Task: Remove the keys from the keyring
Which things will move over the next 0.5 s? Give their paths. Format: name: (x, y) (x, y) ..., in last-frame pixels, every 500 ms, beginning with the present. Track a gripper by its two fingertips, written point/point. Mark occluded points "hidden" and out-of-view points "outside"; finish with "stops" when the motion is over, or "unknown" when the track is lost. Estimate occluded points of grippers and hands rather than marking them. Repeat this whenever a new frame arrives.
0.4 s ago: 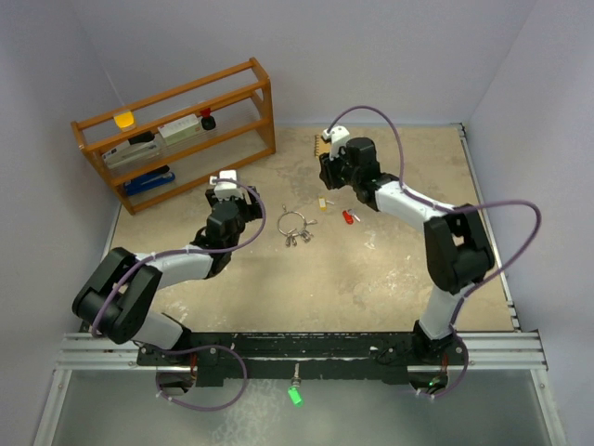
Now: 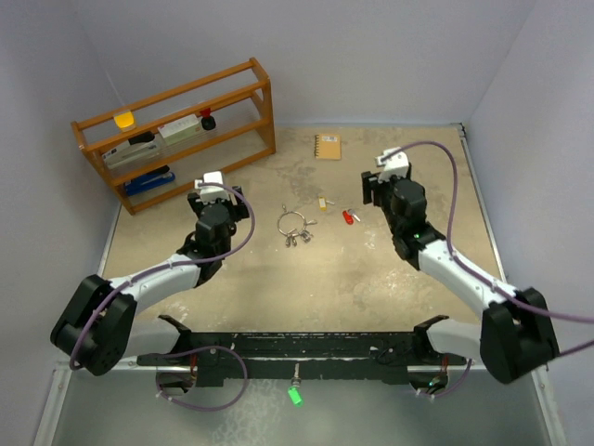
robot's left gripper: (210, 197)/(238, 193) (199, 200)/(228, 195)
robot's right gripper: (366, 178)/(391, 172) (403, 189)/(433, 192)

